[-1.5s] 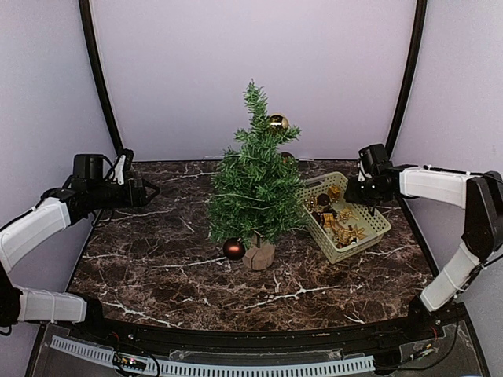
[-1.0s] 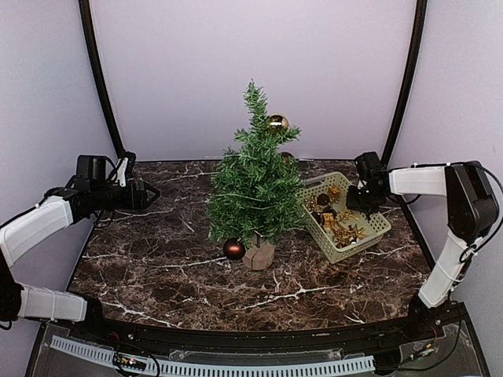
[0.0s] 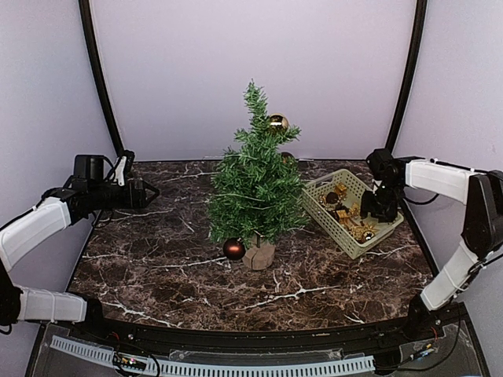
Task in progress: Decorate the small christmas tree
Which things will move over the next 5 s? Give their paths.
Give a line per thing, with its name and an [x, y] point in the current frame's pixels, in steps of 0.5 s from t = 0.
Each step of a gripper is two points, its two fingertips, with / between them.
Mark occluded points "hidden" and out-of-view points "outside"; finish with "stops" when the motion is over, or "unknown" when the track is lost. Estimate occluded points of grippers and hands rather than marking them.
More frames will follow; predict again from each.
gold Merry Christmas sign: [357, 230] [355, 226] [354, 221] [357, 205] [356, 174] [321, 159] [281, 155] [265, 146] [247, 159] [246, 193] [250, 206]
gold star tree topper: [366, 229] [361, 223] [357, 218] stops
robot's left gripper: [141, 193]/[158, 192] [139, 190]/[156, 189] [139, 190]/[156, 189] [139, 190]/[156, 189] [147, 177]/[161, 178] [184, 167]/[189, 171] [243, 166]/[249, 175] [255, 163]/[259, 168] [241, 175]/[241, 175] [235, 212]/[235, 212] [237, 222]/[237, 222]
robot's right gripper: [364, 217]/[380, 220] [353, 225]/[371, 228] [349, 210]/[357, 211] [363, 195]/[364, 195] [372, 156]/[372, 156] [338, 136]/[338, 136] [295, 138]/[295, 138] [284, 125]/[284, 125] [265, 151]/[272, 145] [267, 196]/[273, 184] [262, 209]/[262, 209]

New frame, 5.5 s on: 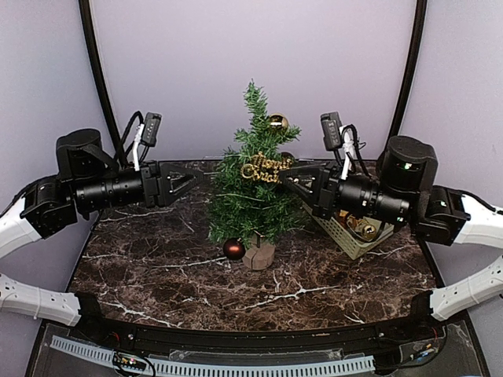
gold Merry Christmas sign: [268, 170] [252, 176] [253, 171] [254, 169] [254, 169] [255, 170] [257, 170] [257, 170] [258, 170] [259, 171] [265, 173]
robot's left gripper: [194, 174]/[203, 176] [213, 177]/[224, 180] [220, 176]/[230, 178] [222, 170]/[236, 174] [229, 168]/[240, 171] [229, 170]/[237, 172] [223, 177]/[235, 180] [219, 170]/[229, 172] [226, 171]/[233, 172] [231, 167]/[231, 167] [229, 171]/[229, 171]
robot's right gripper: [280, 174]/[280, 174] [262, 179]/[262, 179] [263, 176]/[263, 176] [261, 176]/[261, 176] [264, 176]/[264, 176] [265, 176]/[265, 176] [266, 178]/[266, 178] [269, 177]/[270, 177] [269, 177]/[269, 177] [269, 177]/[269, 177] [277, 180]/[277, 180]

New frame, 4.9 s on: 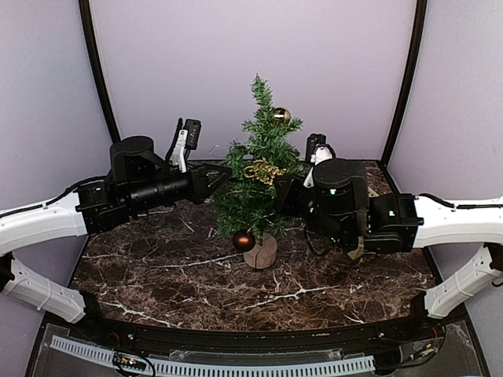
gold star tree topper: hidden hidden hidden hidden hidden [357, 215] [357, 215] [358, 215] [366, 204] [370, 179] [335, 179]
robot's left gripper: [229, 171]/[229, 171] [224, 172]/[228, 174] [206, 170]/[217, 173] [177, 192]/[193, 192] [152, 189]/[168, 187] [141, 189]/[159, 191] [143, 191]/[161, 193] [144, 191]/[161, 193] [140, 185]/[158, 188] [147, 154]/[160, 158] [210, 170]/[216, 179]
robot's right gripper: [277, 179]/[277, 179] [275, 179]/[284, 181] [279, 178]/[304, 182] [309, 190]/[340, 187] [363, 180]/[386, 188] [359, 194]/[372, 198] [361, 204]/[369, 206] [363, 207]/[366, 208] [369, 199]/[371, 200] [373, 161]/[375, 162] [322, 154]/[323, 155]

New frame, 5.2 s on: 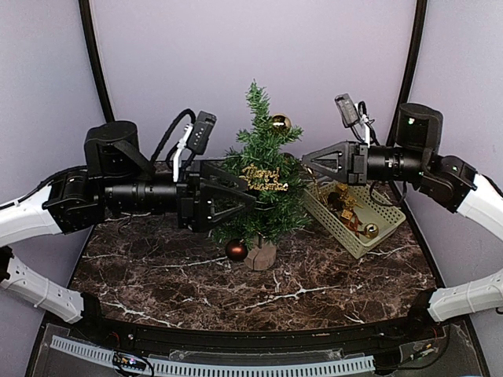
gold star tree topper: [315, 186] [300, 195] [292, 201] [289, 205] [288, 207] [279, 201] [249, 157] [235, 123] [247, 123] [259, 122] [266, 133]
robot's left gripper: [246, 183]/[253, 200] [262, 173]/[272, 197] [280, 185]/[283, 212] [284, 197]/[280, 214] [287, 207]/[285, 213] [275, 218]/[275, 218] [245, 159]/[245, 160] [235, 134]/[235, 134] [241, 139]/[241, 139] [239, 147]/[241, 155] [185, 144]/[197, 154]
robot's right gripper: [304, 161]/[304, 161] [285, 166]/[282, 165] [273, 171]/[270, 171] [270, 175]/[267, 174] [270, 176]/[266, 176] [281, 170]/[253, 163] [307, 158]/[292, 151] [252, 167]/[251, 161] [254, 147]/[253, 143] [253, 140]/[253, 140] [282, 136]/[282, 136]

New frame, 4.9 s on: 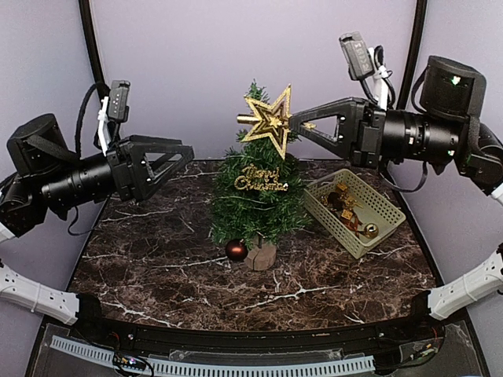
gold star tree topper: [269, 122] [250, 211] [242, 247] [232, 211] [211, 103] [231, 60] [240, 55] [246, 59] stops
robot's left gripper: [185, 145]/[195, 153] [230, 193]/[245, 223] [237, 220]/[239, 230] [228, 216]/[228, 216] [192, 83]/[192, 83] [217, 55]/[217, 55] [221, 50]/[221, 50] [231, 58]/[231, 58] stops
robot's right gripper: [288, 123]/[288, 123] [248, 227]/[248, 227] [255, 237]/[255, 237] [260, 228]/[263, 204] [312, 158]/[318, 139] [299, 157]/[308, 142] [308, 151]/[315, 139] stops

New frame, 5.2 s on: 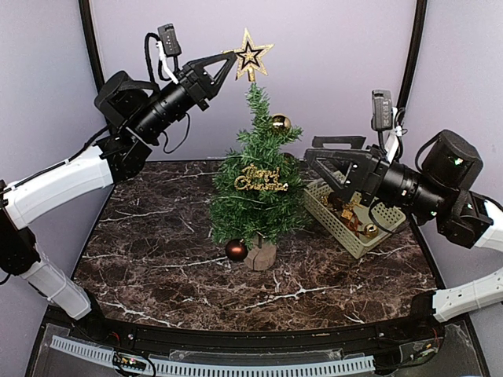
gold star tree topper: [249, 57] [251, 64] [249, 69] stops
robot's left gripper: [233, 56]/[233, 56] [236, 63]/[236, 63] [235, 72]/[235, 72] [232, 75]/[232, 75] [232, 82]/[238, 85] [203, 79]/[217, 87] [164, 131]/[183, 132] [142, 170]/[161, 171] [139, 174]/[159, 178] [142, 180]/[162, 184] [142, 180]/[163, 184]
robot's right gripper: [307, 153]/[314, 141] [307, 153]/[314, 141] [307, 154]/[314, 142] [306, 155]/[313, 142] [305, 155]/[312, 143] [310, 150]/[321, 141] [348, 133]/[376, 140] [364, 187]/[385, 195] [353, 203]/[369, 209] [356, 199]/[365, 201] [357, 213]/[364, 215]

